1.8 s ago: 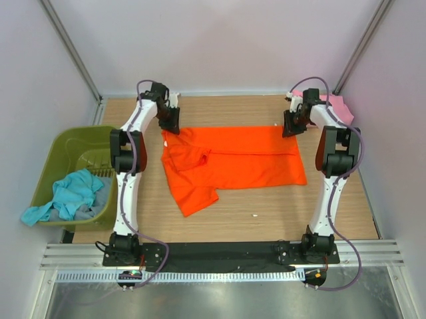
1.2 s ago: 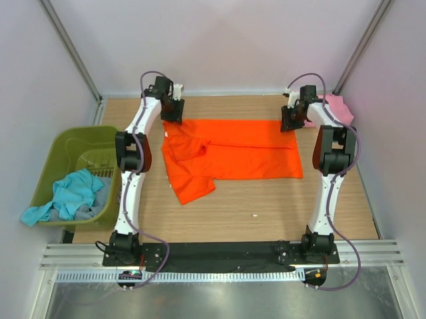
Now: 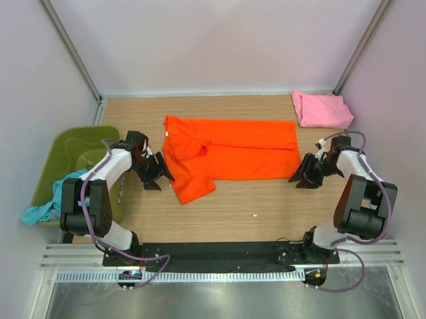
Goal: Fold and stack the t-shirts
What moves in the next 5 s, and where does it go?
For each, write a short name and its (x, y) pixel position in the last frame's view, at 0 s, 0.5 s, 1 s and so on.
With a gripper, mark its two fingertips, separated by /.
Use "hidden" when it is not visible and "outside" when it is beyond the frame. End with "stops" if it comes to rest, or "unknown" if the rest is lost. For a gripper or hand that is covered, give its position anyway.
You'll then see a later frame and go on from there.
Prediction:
orange t-shirt: (224, 152) (224, 152) (224, 152) (224, 152) (224, 152) (224, 152) (226, 148) (229, 143) (230, 138) (224, 134) (219, 129)
robot's left gripper: (161, 188)/(173, 179) (164, 188)/(174, 180) (173, 193)/(183, 186) (174, 196)/(183, 189) (178, 198)/(184, 193) (181, 200)/(182, 200) (176, 175)/(176, 175) (171, 154)/(171, 154) (173, 137)/(173, 137) (170, 126)/(170, 126) (166, 118)/(166, 118)
robot's right gripper: (290, 180)/(296, 186) (300, 179)/(307, 185) (299, 178)/(305, 184) (298, 174)/(303, 178) (299, 174)/(301, 176) (299, 174)/(300, 176) (302, 170)/(302, 170) (305, 158)/(305, 158) (306, 140)/(306, 140) (285, 121)/(285, 121) (283, 122)/(283, 122)

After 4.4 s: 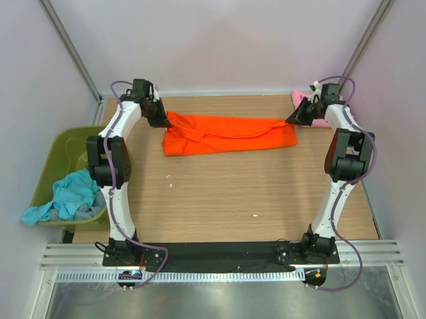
orange t-shirt: (225, 134) (219, 129) (221, 129) (221, 129) (221, 129) (221, 128) (223, 125) (223, 125) (223, 125) (226, 128) (227, 128)
robot's left gripper: (171, 126)/(171, 126) (166, 118)/(166, 118) (156, 110)/(172, 104) (174, 135)/(185, 130) (179, 140)/(190, 135) (184, 133)/(194, 128) (181, 105)/(193, 101) (187, 115)/(196, 111) (203, 126)/(211, 123) (192, 103)/(202, 102) (192, 119)/(200, 117)
robot's right gripper: (286, 122)/(286, 122) (282, 122)/(282, 122) (286, 119)/(293, 122) (265, 123)/(271, 125) (265, 134)/(271, 136) (265, 136)/(271, 138) (265, 137)/(271, 138) (266, 138)/(272, 140) (266, 139)/(272, 140) (267, 143)/(273, 144) (268, 140)/(275, 141)

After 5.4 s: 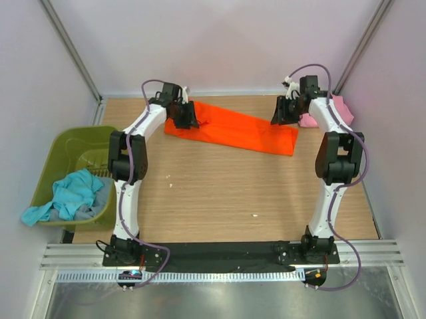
orange t-shirt: (227, 128) (227, 128) (226, 142) (226, 148) stops
robot's left gripper: (191, 128)/(198, 127) (182, 135)/(189, 133) (180, 148)/(187, 147) (178, 162)/(185, 161) (186, 134)/(192, 133) (182, 143)/(189, 142) (190, 152)/(197, 151) (188, 117)/(195, 117) (186, 148)/(193, 147) (182, 140)/(189, 140) (183, 119)/(190, 119)
robot's right gripper: (271, 124)/(278, 124) (261, 137)/(268, 137) (262, 148)/(268, 148) (263, 155)/(270, 154) (263, 155)/(270, 154) (264, 156)/(272, 156) stops

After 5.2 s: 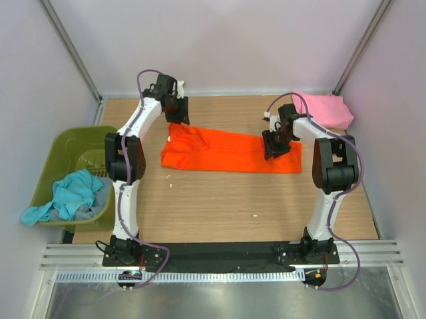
orange t-shirt: (227, 151) (227, 151) (227, 151) (234, 150) (238, 149) (240, 148) (240, 148) (240, 150) (228, 151) (207, 150) (207, 150)
robot's left gripper: (182, 123)/(189, 123) (196, 153)/(202, 153) (190, 156)/(197, 155) (184, 146)/(191, 146) (189, 127)/(198, 126) (202, 118)/(213, 118) (249, 151)/(258, 153) (253, 173)/(262, 175) (214, 177)/(223, 177) (203, 155)/(213, 157) (196, 173)/(205, 175)
robot's right gripper: (266, 158)/(274, 157) (265, 128)/(273, 125) (267, 145)/(275, 143) (274, 151)/(282, 149) (280, 174)/(288, 172) (281, 180)/(291, 178) (282, 127)/(291, 127) (278, 127)/(287, 127) (278, 127)/(287, 127) (270, 123)/(278, 124) (215, 129)/(221, 129)

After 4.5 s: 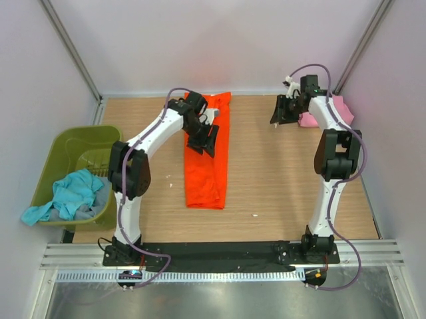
orange t-shirt: (207, 150) (207, 150) (211, 153) (220, 160) (223, 162) (223, 161) (223, 161) (223, 161) (223, 160) (222, 152) (221, 138)
robot's left gripper: (203, 155)/(213, 156) (196, 173)/(205, 175) (202, 184)/(212, 187) (214, 201)/(223, 205) (217, 200)/(228, 207) (193, 181)/(209, 180) (191, 211)/(205, 204) (200, 215)/(209, 210) (207, 218)/(210, 217) (211, 198)/(211, 198) (208, 163)/(208, 163)
robot's right gripper: (270, 123)/(278, 123) (215, 130)/(221, 129) (219, 136)/(226, 136) (230, 146)/(237, 145) (235, 146)/(243, 145) (244, 173)/(253, 178) (248, 210)/(256, 217) (240, 214)/(249, 220) (242, 219)/(243, 219) (247, 200)/(247, 200) (245, 161)/(245, 161)

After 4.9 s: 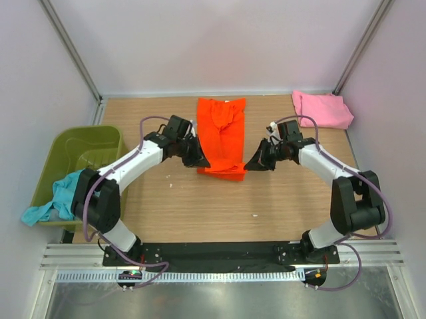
robot's left gripper: (209, 166)/(209, 166) (204, 151)/(204, 151) (197, 136)/(208, 131) (185, 168)/(198, 160) (190, 171)/(203, 161) (196, 170)/(206, 161) (202, 166)/(203, 166) (201, 156)/(201, 156) (198, 161)/(198, 161) (206, 113)/(208, 111) (196, 125)/(206, 121)
robot's right gripper: (246, 168)/(246, 168) (240, 146)/(240, 146) (235, 129)/(242, 134) (244, 158)/(251, 163) (241, 163)/(247, 169) (237, 164)/(243, 171) (238, 168)/(239, 169) (242, 156)/(242, 156) (246, 165)/(246, 165) (243, 115)/(247, 118) (243, 128)/(252, 133)

